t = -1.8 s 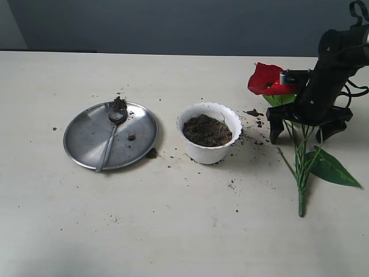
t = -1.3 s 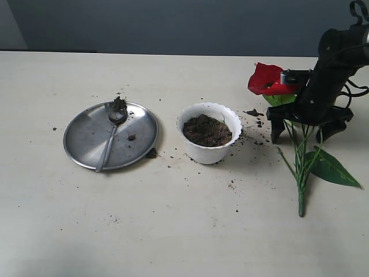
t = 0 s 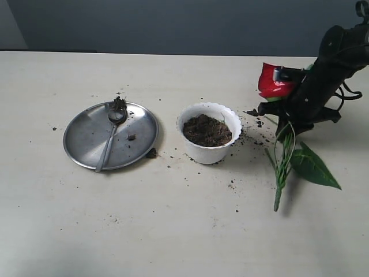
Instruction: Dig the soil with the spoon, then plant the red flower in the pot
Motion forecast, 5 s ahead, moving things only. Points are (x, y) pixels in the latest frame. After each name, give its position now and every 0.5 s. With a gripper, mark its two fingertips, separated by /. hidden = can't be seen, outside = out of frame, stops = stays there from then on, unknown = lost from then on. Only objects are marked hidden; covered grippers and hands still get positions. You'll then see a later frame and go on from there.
red artificial flower with green leaves: (292, 128) (296, 73) (301, 44) (301, 28) (288, 5) (251, 0) (227, 7) (210, 30) (213, 36) (215, 43) (216, 46)
robot's right gripper: (278, 137)/(284, 138) (284, 75)/(290, 75) (289, 20)/(297, 20) outside outside outside outside (192, 12)/(198, 6) (188, 18)/(194, 11) (198, 36)/(203, 30) (198, 37)/(202, 31)

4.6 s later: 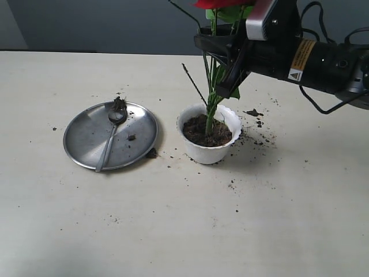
red artificial flower with green leaves: (215, 44) (216, 47) (216, 47) (213, 49) (210, 57) (208, 63) (212, 65) stops
robot's right gripper: (197, 37)/(202, 31) (198, 36)/(203, 29) (196, 46)/(201, 40) (195, 47)/(199, 41) (188, 63)/(191, 58) (188, 76)/(190, 73) (193, 81)/(195, 79) (193, 90)/(195, 88) (194, 92)/(196, 90) (195, 95)/(197, 93) (196, 97)/(197, 95)

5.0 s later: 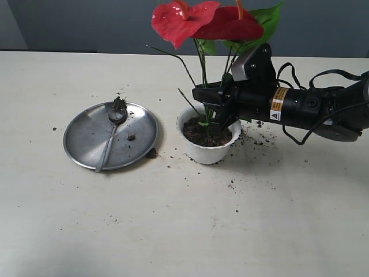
red artificial flower with green leaves: (213, 66) (214, 66) (194, 74) (183, 79) (185, 77) (186, 74) (185, 70) (182, 71) (178, 73) stops
robot's right gripper: (196, 97)/(197, 95) (196, 98)/(197, 96) (191, 110)/(200, 99) (191, 109)/(201, 98) (187, 111)/(201, 95) (187, 109)/(202, 92) (186, 107)/(205, 87) (182, 105)/(204, 83) (181, 110)/(201, 87) (187, 102)/(210, 77) (189, 96)/(212, 71)

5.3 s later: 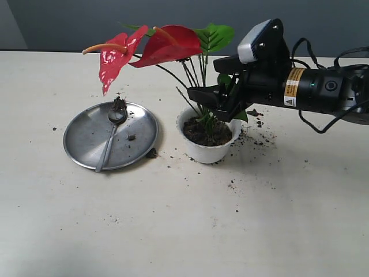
robot's right gripper: (190, 90)/(214, 64) (200, 84)/(227, 59) (200, 88)/(225, 61) (237, 59)/(274, 35) outside outside outside outside outside outside outside

